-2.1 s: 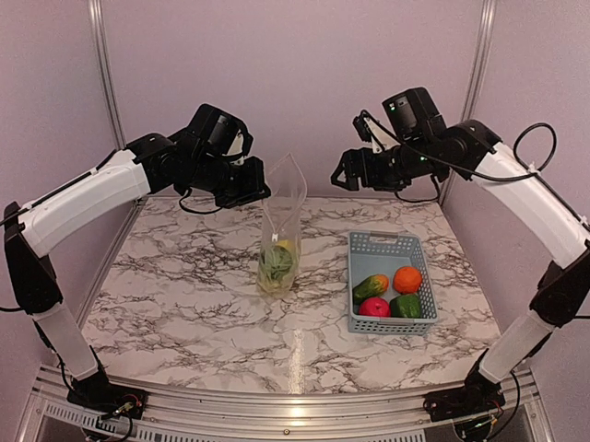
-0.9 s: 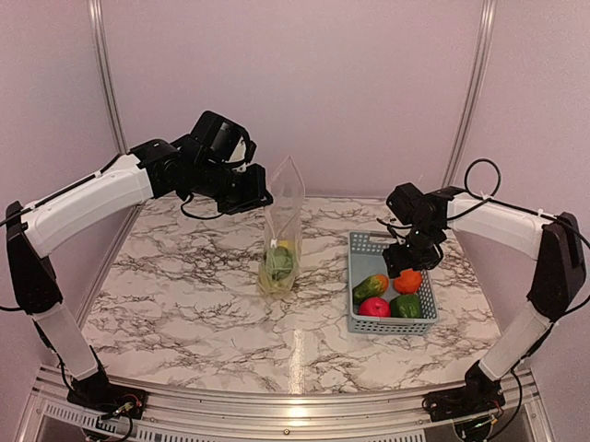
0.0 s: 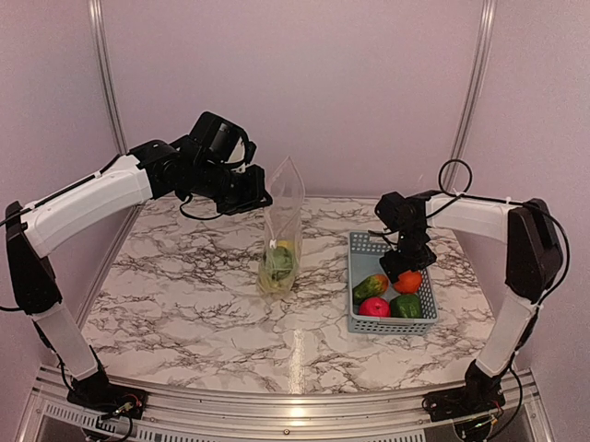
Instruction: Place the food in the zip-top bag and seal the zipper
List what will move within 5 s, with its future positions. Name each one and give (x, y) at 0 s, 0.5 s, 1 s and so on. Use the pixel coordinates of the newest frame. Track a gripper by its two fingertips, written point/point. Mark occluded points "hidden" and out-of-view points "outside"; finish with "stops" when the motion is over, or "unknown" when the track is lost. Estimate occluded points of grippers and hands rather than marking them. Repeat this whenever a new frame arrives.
orange: (407, 280) (406, 278) (403, 276) (390, 231) (348, 177) (306, 151) (294, 167) (291, 183) (287, 223) (281, 257) (279, 267)
robot's left gripper: (270, 202)/(270, 202) (269, 201)/(269, 201) (269, 201)/(269, 201) (269, 201)/(269, 201) (269, 201)/(269, 201) (269, 201)/(269, 201) (270, 195)/(270, 195) (272, 192)/(272, 192) (273, 192)/(273, 192) (273, 192)/(273, 192) (273, 186)/(273, 186)
robot's right gripper: (393, 280)/(419, 268) (391, 285)/(416, 272) (391, 281)/(413, 270) (378, 233)/(401, 226) (332, 157)/(354, 160) (298, 142)/(316, 149) (280, 162)/(299, 166) (276, 179)/(298, 177) (282, 191)/(311, 186) (282, 172)/(311, 171) (309, 175)/(338, 174)

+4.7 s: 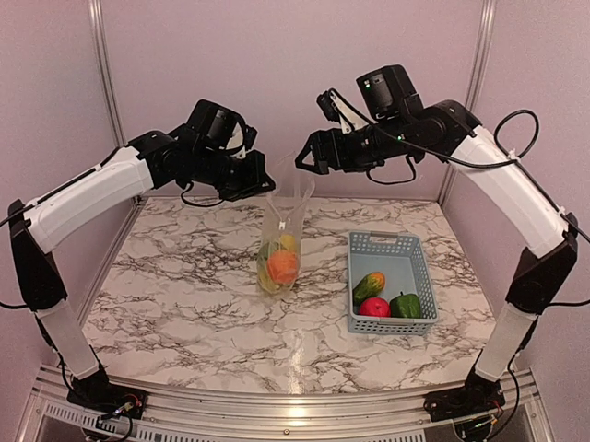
green bell pepper: (406, 308) (406, 308) (406, 308) (406, 308) (406, 308) (406, 308) (406, 308) (406, 308) (402, 290) (391, 240) (331, 181)
robot's right gripper: (297, 163)/(326, 163) (321, 177)/(350, 177) (379, 183)/(417, 177) (397, 265)/(428, 258) (397, 308)/(427, 303) (397, 301)/(426, 298) (395, 297)/(422, 294) (390, 299)/(416, 295) (390, 303)/(412, 301) (378, 228)/(399, 229) (319, 165)/(339, 167)

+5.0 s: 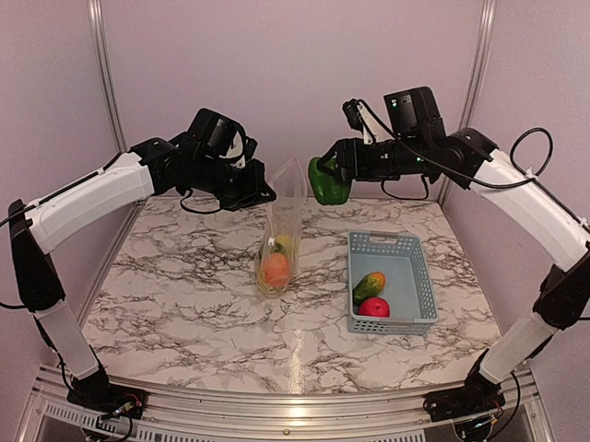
clear zip-top bag: (281, 230) (281, 230) (281, 230) (281, 231) (282, 233) (284, 232) (286, 231) (285, 231) (285, 231) (275, 220) (264, 235)
orange: (276, 270) (276, 270) (276, 270) (276, 270) (277, 271) (276, 272) (275, 274) (275, 274) (276, 274) (271, 263) (255, 277)
green bell pepper: (330, 180) (297, 173) (290, 160) (284, 176) (291, 184) (291, 207) (289, 239) (289, 239) (289, 239) (279, 231) (264, 247)
green cabbage: (271, 257) (271, 257) (271, 257) (271, 257) (272, 258) (272, 258) (271, 259) (271, 259) (271, 259) (257, 251) (241, 262)
yellow banana: (276, 262) (276, 262) (276, 262) (276, 263) (277, 263) (275, 264) (274, 266) (274, 266) (274, 266) (257, 265) (238, 277)
robot's left gripper: (273, 198)/(274, 198) (274, 198)/(274, 198) (274, 198)/(274, 198) (275, 198)/(275, 198) (275, 199)/(275, 199) (275, 199)/(275, 199) (275, 199)/(275, 199) (276, 200)/(276, 199) (273, 200)/(276, 199) (261, 174)/(261, 174) (250, 189)/(250, 189)
robot's right gripper: (319, 165)/(339, 167) (286, 158)/(305, 159) (280, 144)/(299, 144) (273, 164)/(292, 160) (281, 172)/(301, 166) (274, 162)/(305, 154) (299, 162)/(326, 158) (301, 202)/(321, 200) (307, 202)/(310, 202) (302, 176)/(304, 176) (290, 180)/(309, 182)

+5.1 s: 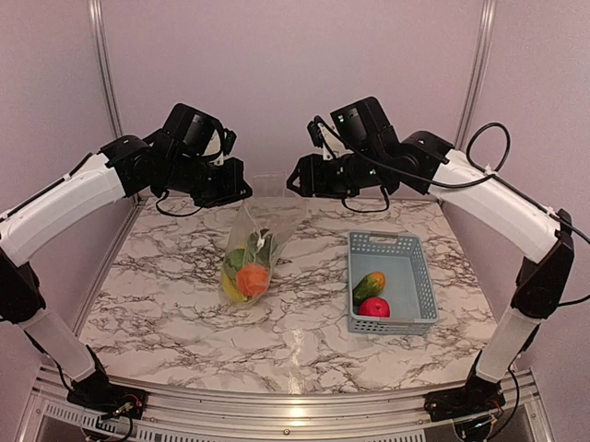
clear zip-top bag: (263, 238) (266, 241) (276, 238) stops
orange: (253, 280) (259, 282) (274, 282) stops
green bell pepper: (262, 250) (272, 255) (288, 252) stops
red apple: (374, 310) (374, 310) (374, 310) (374, 310) (374, 310) (374, 310) (374, 310) (374, 310) (373, 310) (371, 274) (339, 189)
green cabbage: (239, 264) (248, 267) (264, 265) (262, 263) stops
yellow banana: (235, 279) (244, 281) (262, 281) stops
robot's right gripper: (289, 184)/(309, 186) (297, 212)/(299, 212) (301, 200)/(302, 200) (292, 182)/(314, 185) (387, 159)/(426, 164) (374, 245)/(405, 239) (366, 286)/(393, 278) (363, 304)/(390, 297) (360, 312)/(384, 306) (364, 275)/(386, 270) (335, 184)/(357, 183)

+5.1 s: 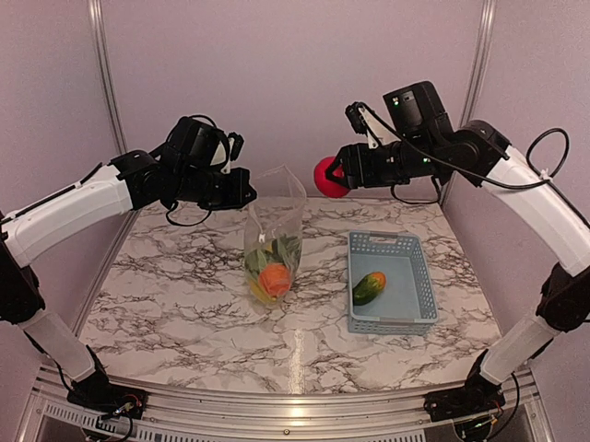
red apple: (334, 177) (301, 173) (284, 177) (284, 207) (281, 249) (275, 249) stops
robot's left gripper: (254, 196)/(254, 196) (254, 196)/(254, 196) (256, 197)/(256, 197) (258, 196)/(258, 196) (261, 198)/(261, 198) (262, 198)/(262, 198) (262, 198)/(262, 198) (263, 201)/(263, 201) stops
robot's right gripper: (327, 174)/(349, 174) (294, 174)/(314, 173) (278, 176)/(298, 173) (277, 184)/(299, 180) (273, 175)/(301, 172) (313, 151)/(341, 151) (368, 209)/(395, 215) (387, 256)/(409, 269) (374, 270)/(393, 286) (367, 277)/(385, 293) (360, 266)/(375, 280)

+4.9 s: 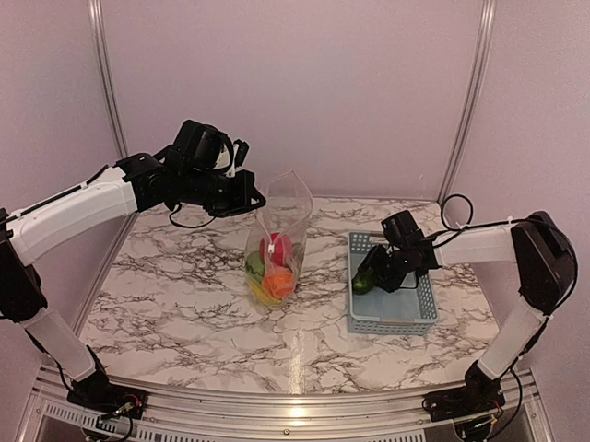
green and orange mango: (369, 277) (368, 276) (367, 280) (372, 270) (371, 205) (334, 172) (305, 173) (293, 184) (287, 196) (303, 251) (300, 255)
robot's right gripper: (360, 268)/(375, 282) (362, 265)/(377, 277) (358, 271)/(380, 284) (363, 270)/(380, 279) (362, 188)/(377, 197) (319, 154)/(337, 157) (286, 171)/(305, 169) (277, 170)/(296, 168) (274, 182)/(295, 178) (269, 182)/(292, 175) (284, 211)/(296, 199)

